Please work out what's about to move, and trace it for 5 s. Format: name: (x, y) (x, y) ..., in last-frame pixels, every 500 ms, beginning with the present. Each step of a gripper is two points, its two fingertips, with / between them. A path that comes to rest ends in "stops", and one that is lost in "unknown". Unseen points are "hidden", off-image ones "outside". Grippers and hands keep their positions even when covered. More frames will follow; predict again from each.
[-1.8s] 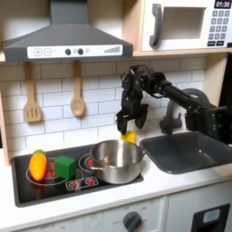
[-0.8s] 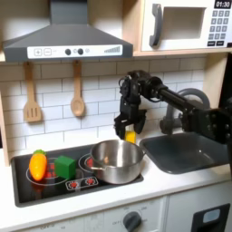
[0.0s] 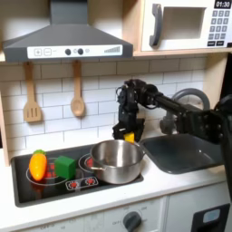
yellow block: (128, 140) (129, 141) (131, 140) (137, 132) (143, 121) (147, 121) (138, 126) (126, 133) (119, 146) (115, 157) (114, 158)
gripper: (120, 145)/(132, 140) (121, 145)/(131, 141) (124, 143)/(134, 140) (130, 135)/(140, 131) (136, 123)/(147, 119) (139, 123)/(150, 118) (130, 130)/(141, 125) (119, 137)/(129, 132) (114, 144)/(124, 139) (107, 144)/(121, 138) (95, 140)/(109, 133)

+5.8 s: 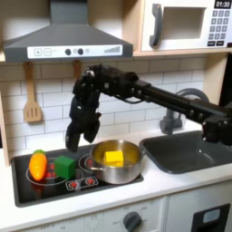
orange toy carrot: (38, 165) (38, 165) (38, 165) (38, 165) (38, 165) (40, 165) (43, 163) (50, 157) (60, 148) (70, 139) (82, 134)
green cube: (65, 167) (65, 167) (65, 167) (65, 167) (65, 167) (68, 168) (69, 169) stops
gripper: (72, 149)/(85, 140) (55, 152)/(69, 144) (41, 156)/(56, 148) (31, 158)/(49, 151) (29, 168)/(48, 162) (32, 173)/(51, 166) (38, 172)/(50, 168) (41, 166)/(53, 162) (45, 156)/(56, 152) (59, 146)/(70, 142) (78, 141)/(89, 138)

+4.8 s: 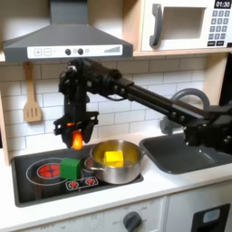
orange toy carrot: (75, 134) (91, 134) (107, 134) (115, 138) (118, 146) (121, 153) (123, 159) (124, 162) stops
gripper: (71, 143)/(82, 139) (86, 142)/(98, 138) (103, 143)/(114, 140) (113, 150)/(124, 146) (114, 153)/(125, 150) (112, 155)/(127, 151) (109, 152)/(128, 147) (104, 151)/(123, 146) (100, 154)/(118, 148) (99, 157)/(116, 151) (97, 156)/(114, 150)

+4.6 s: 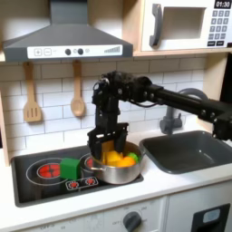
yellow block: (114, 159) (114, 159) (114, 159) (114, 159) (114, 158) (115, 157) (117, 154) (113, 150) (109, 147) (106, 147) (103, 147)
orange toy carrot: (124, 162) (124, 162) (124, 162) (124, 162) (124, 161) (125, 160) (127, 158) (124, 153) (120, 150) (119, 149) (117, 149)
steel pot: (117, 162) (117, 162) (117, 162) (117, 162) (117, 161) (118, 160) (120, 158) (117, 153) (113, 150) (111, 149) (110, 149)
gripper: (98, 157)/(115, 151) (97, 156)/(113, 150) (93, 160)/(109, 154) (90, 165)/(107, 158) (93, 166)/(104, 162) (99, 165)/(100, 164) (100, 161)/(100, 161) (96, 154)/(97, 154) (92, 151)/(92, 151) (89, 151)/(90, 151) (87, 151)/(94, 148)

